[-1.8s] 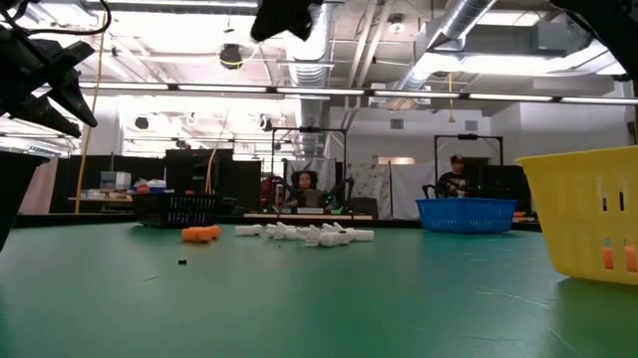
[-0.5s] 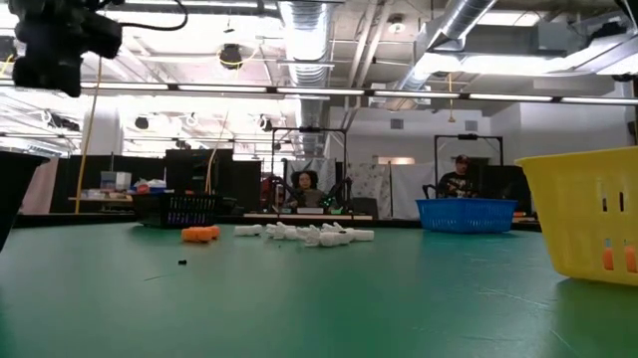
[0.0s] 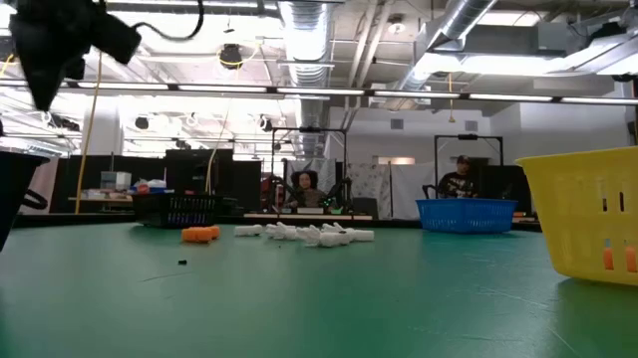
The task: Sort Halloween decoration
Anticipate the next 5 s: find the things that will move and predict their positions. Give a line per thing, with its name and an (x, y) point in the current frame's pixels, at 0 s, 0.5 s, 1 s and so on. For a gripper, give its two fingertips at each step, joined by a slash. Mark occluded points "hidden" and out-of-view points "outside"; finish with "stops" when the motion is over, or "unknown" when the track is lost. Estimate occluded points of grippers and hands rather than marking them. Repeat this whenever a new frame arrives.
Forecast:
robot's left gripper: (46, 107)/(46, 107) outside outside outside outside outside outside outside outside (87, 166)/(87, 166) outside

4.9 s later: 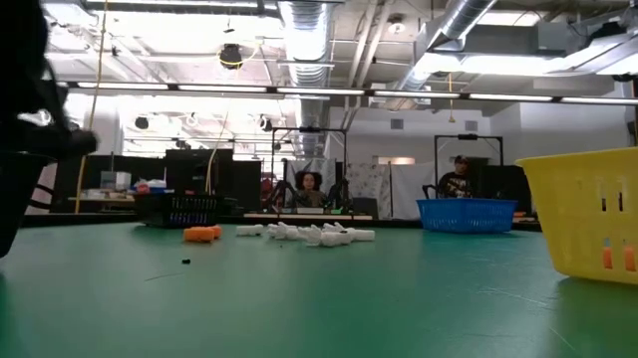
orange plastic toy piece: hidden hidden hidden hidden (39, 229) (39, 229) (69, 227) (143, 224) (195, 229) (206, 239) (206, 239)
robot's left gripper: outside outside outside (134, 156)/(134, 156) (143, 6)/(143, 6) (23, 135)/(23, 135) (20, 194)/(20, 194) (20, 238)/(20, 238) (161, 140)/(161, 140) outside outside

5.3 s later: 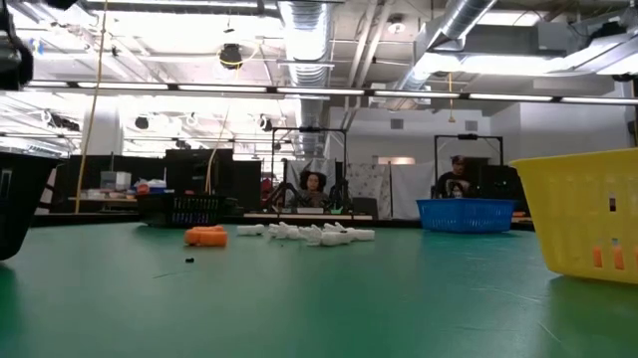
orange plastic toy piece: (209, 233) (209, 233) (209, 233) (209, 233) (209, 233) (209, 233) (209, 233) (209, 233) (208, 233) (212, 217) (266, 130)
robot's left gripper: outside outside outside (112, 33)/(112, 33) (148, 86)/(148, 86) (151, 97)/(151, 97) stops
robot's right gripper: outside outside outside outside outside (273, 98)/(276, 104) (211, 161)/(228, 168) (192, 214)/(209, 213) (210, 235)/(223, 232) (216, 233)/(219, 232) (264, 121)/(266, 123)

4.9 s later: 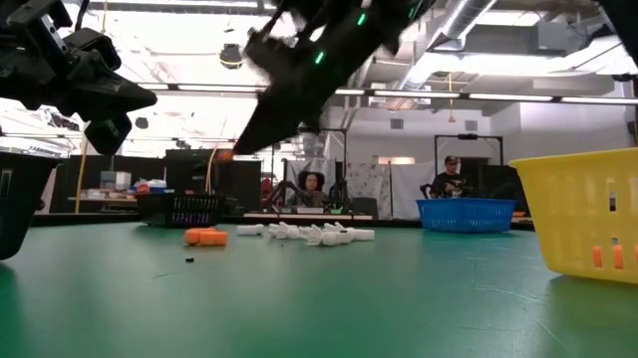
orange plastic toy piece: (228, 155) (418, 29) hidden hidden hidden hidden hidden hidden hidden hidden hidden
orange plastic toy piece: (206, 239) (206, 239) (206, 239) (206, 239) (206, 239) (206, 239) (206, 239) (206, 239) (205, 239) (202, 238) (334, 170)
robot's right gripper: (237, 150)/(240, 151) (426, 22)/(424, 28) outside outside (502, 48)/(478, 77) (247, 14)/(259, 43) (215, 86)/(225, 115) (213, 158)/(220, 170) (201, 242)/(213, 243) (212, 255)/(217, 256) (259, 141)/(261, 144)

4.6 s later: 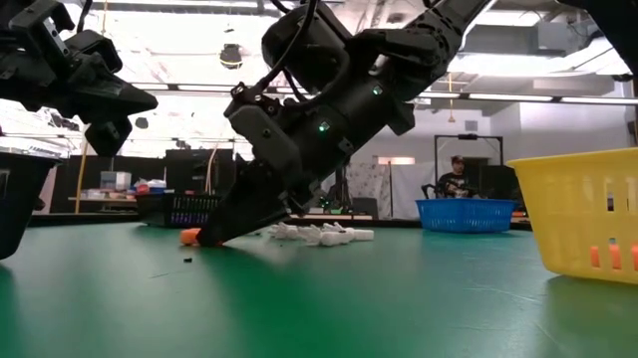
orange plastic toy piece: (201, 238) (367, 153) (533, 69) (632, 18) hidden (636, 131) hidden hidden hidden hidden hidden
robot's right gripper: (214, 249)/(217, 250) (289, 105)/(290, 109) (543, 5)/(541, 11) outside outside outside outside (605, 43)/(560, 73) (294, 19)/(302, 41) (174, 111)/(198, 121) (173, 192)/(202, 192)

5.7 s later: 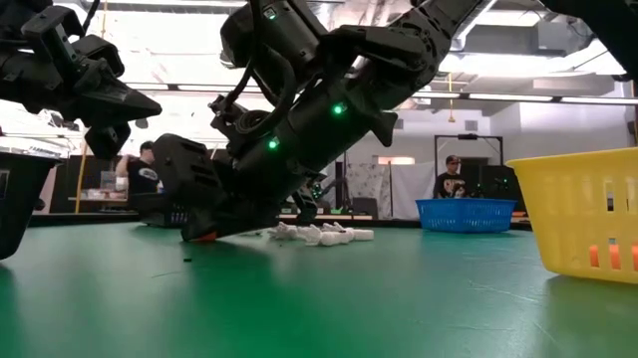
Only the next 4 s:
robot's right gripper: (194, 246)/(211, 246) (203, 191)/(209, 192) (297, 46)/(301, 49) (494, 15)/(494, 20) (632, 11)/(624, 22) outside outside outside outside

